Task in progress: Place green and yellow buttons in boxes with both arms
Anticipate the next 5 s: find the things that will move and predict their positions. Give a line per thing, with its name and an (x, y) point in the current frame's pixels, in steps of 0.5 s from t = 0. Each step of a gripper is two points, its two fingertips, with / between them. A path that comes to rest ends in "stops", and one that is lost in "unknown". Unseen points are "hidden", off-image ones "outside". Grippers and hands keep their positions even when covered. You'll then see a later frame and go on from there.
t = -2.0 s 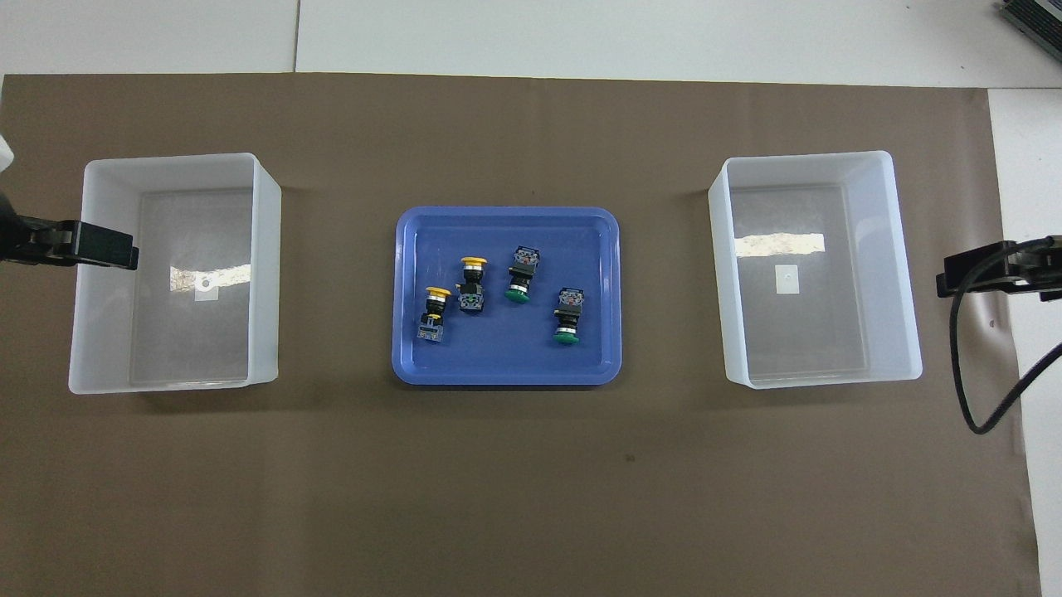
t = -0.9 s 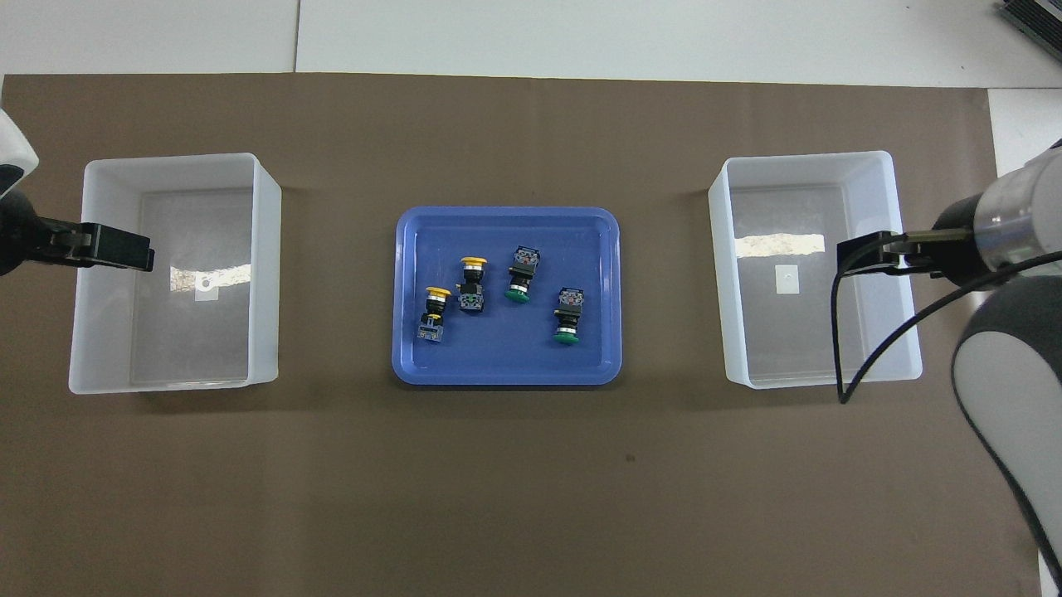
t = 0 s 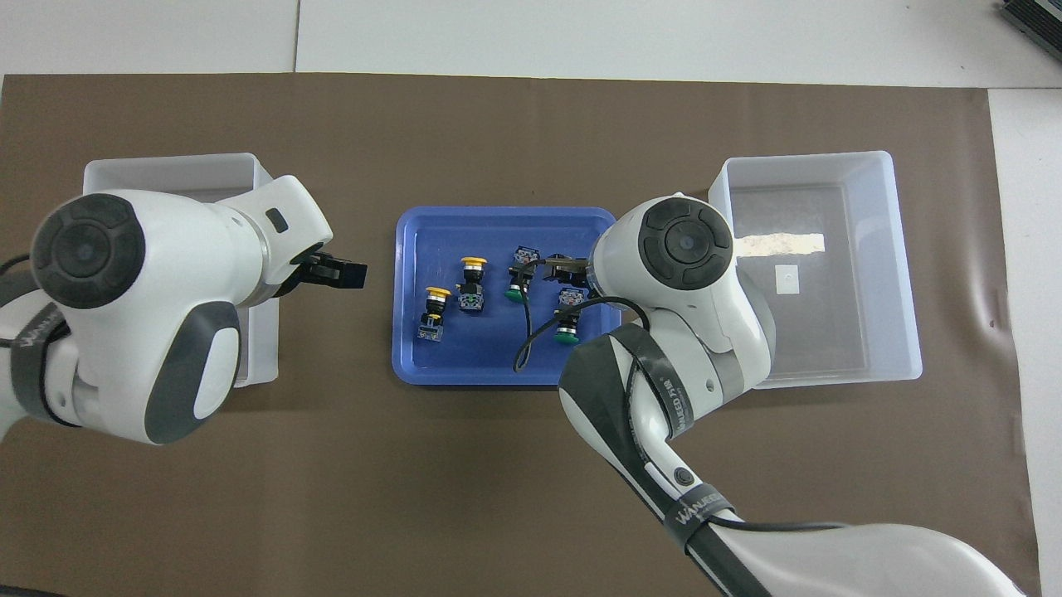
yellow push button: (433, 313) (433, 313) (433, 313) hidden hidden hidden (284, 225) (222, 212) (209, 212) (224, 219) (224, 219)
green push button: (568, 317) (568, 317) (568, 317) (570, 313) (639, 287) (765, 252) (825, 238) (807, 246) (800, 249) hidden (800, 249)
robot's left gripper: (346, 266)/(276, 251) (409, 285)/(346, 272) (451, 305)/(393, 294) (461, 326)/(408, 316) (451, 328)/(431, 326) (387, 280)/(365, 279) (278, 237)/(255, 236) (208, 225)/(185, 225) (226, 226)/(204, 226) (237, 219)/(183, 220) (250, 206)/(182, 202)
robot's right gripper: (630, 282)/(567, 273) (613, 298)/(553, 292) (596, 313)/(543, 309) (579, 309)/(553, 306) (652, 264)/(623, 260) (798, 228)/(768, 230) (839, 230)/(811, 232) (832, 236)/(787, 240) (842, 213)/(777, 215) (691, 231)/(628, 217) (589, 245)/(530, 232)

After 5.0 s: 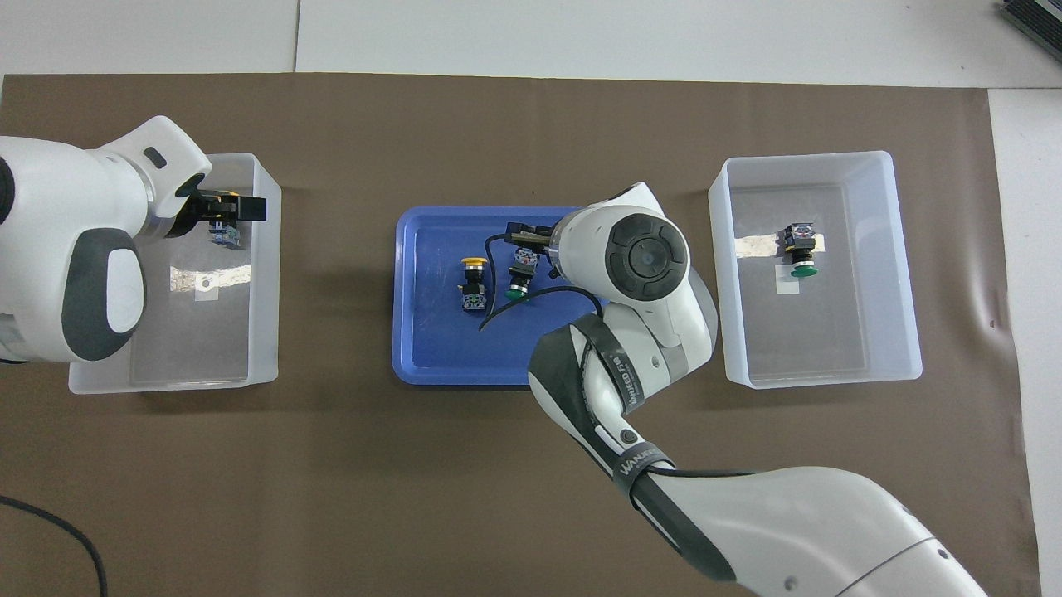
yellow push button: (473, 284) (473, 284) (473, 284) (473, 284) hidden (478, 277) (415, 238) (275, 200) (187, 196) (169, 210) (181, 219)
green push button: (523, 274) (523, 274) (538, 269) (656, 229) (787, 243) (800, 285) (781, 309) stops
robot's left gripper: (250, 206)/(182, 202) (334, 217)/(269, 208) (389, 224)/(328, 217) (452, 252)/(395, 244) (505, 293)/(450, 284) (490, 288)/(462, 284) (422, 242)/(392, 241) (291, 207)/(257, 206) (204, 202)/(169, 205) (180, 219)/(149, 220) (195, 224)/(166, 226)
robot's right gripper: (589, 245)/(530, 232) (558, 263)/(504, 253) (546, 260)/(522, 256) (684, 197)/(655, 195) (816, 213)/(787, 221) (812, 272)/(788, 282) (810, 284)/(772, 295) (854, 234)/(789, 243) (936, 230)/(856, 229) (1041, 271)/(946, 266) (1042, 284)/(946, 284)

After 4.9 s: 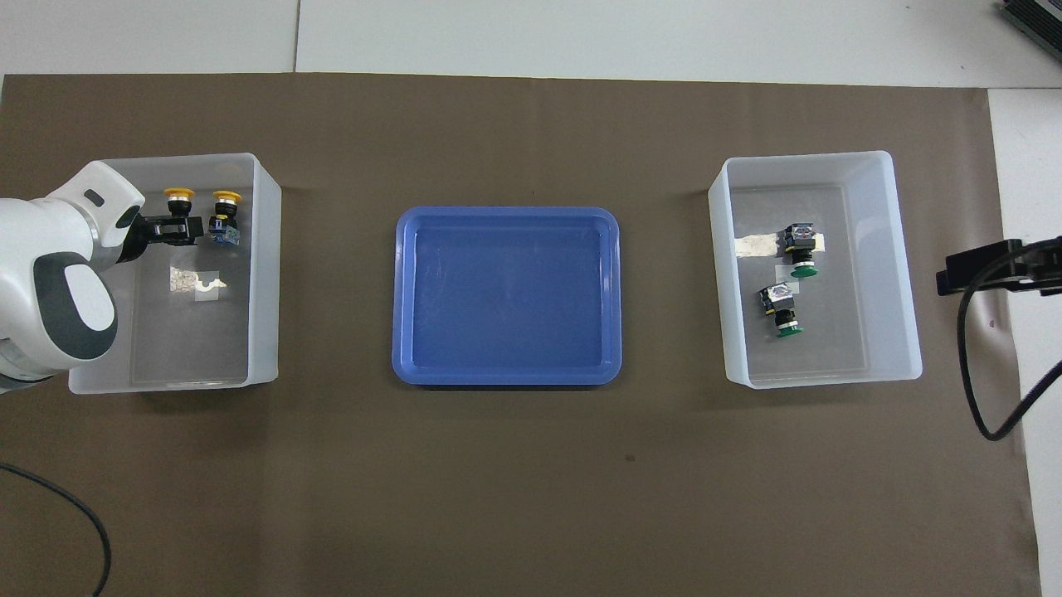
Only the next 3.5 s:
robot's left gripper: (194, 223)/(164, 225) (203, 222)/(146, 225) (198, 215)/(136, 214) (193, 226)/(122, 213) (167, 207)/(84, 191) (176, 231)/(89, 218) (165, 253)/(76, 241) (139, 259)/(45, 249)

